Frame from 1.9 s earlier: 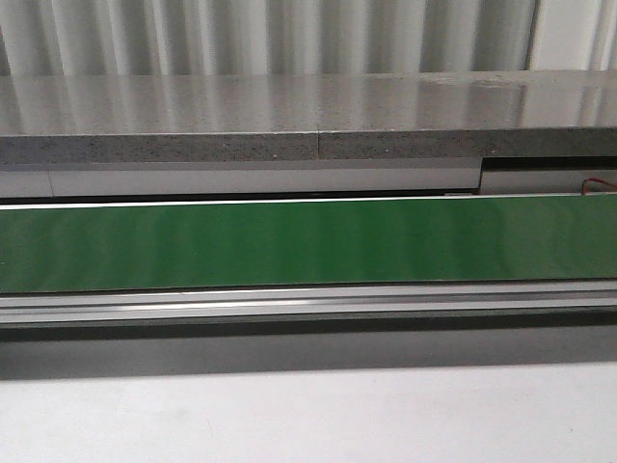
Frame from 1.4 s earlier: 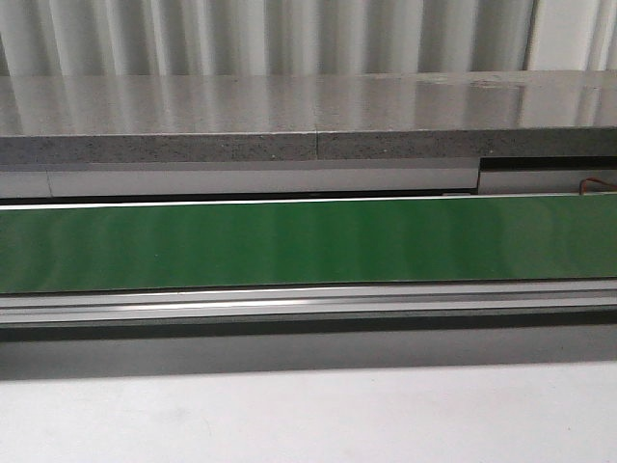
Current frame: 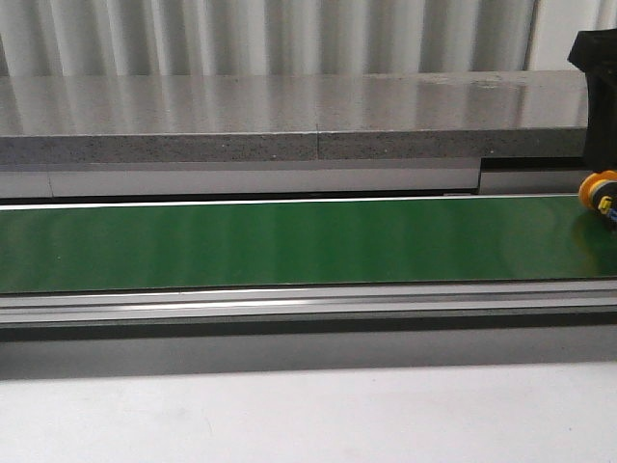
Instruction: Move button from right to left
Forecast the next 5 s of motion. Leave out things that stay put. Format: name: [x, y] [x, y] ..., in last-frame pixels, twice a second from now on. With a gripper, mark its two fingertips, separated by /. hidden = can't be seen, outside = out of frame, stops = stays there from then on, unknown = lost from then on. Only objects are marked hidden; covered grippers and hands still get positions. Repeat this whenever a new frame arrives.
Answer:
yellow push button with blue base: [614, 205] [587, 208] [559, 210] [528, 211] [491, 213] [457, 214] [426, 215] [394, 215] [347, 216] [289, 217] [256, 218]
robot's left gripper: outside outside outside outside outside outside outside outside outside/[14, 90] [254, 231]/[321, 210] [233, 274]/[299, 260]

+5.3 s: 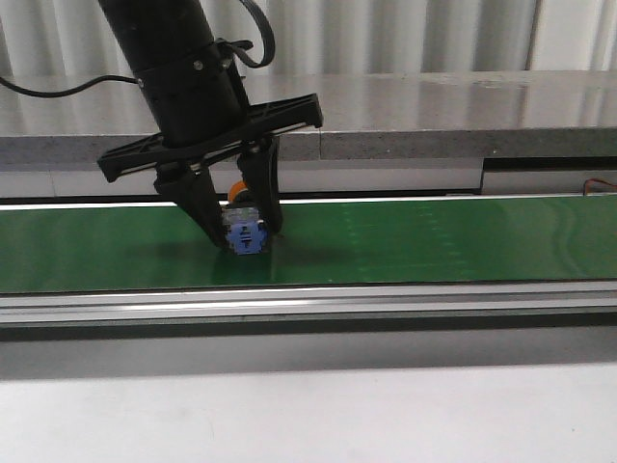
yellow push button with blue base: [246, 219] [184, 153] hidden hidden hidden hidden hidden hidden hidden hidden hidden
robot's left gripper: [243, 276]/[283, 268] [177, 207]/[216, 200] outside outside outside outside outside outside outside outside outside

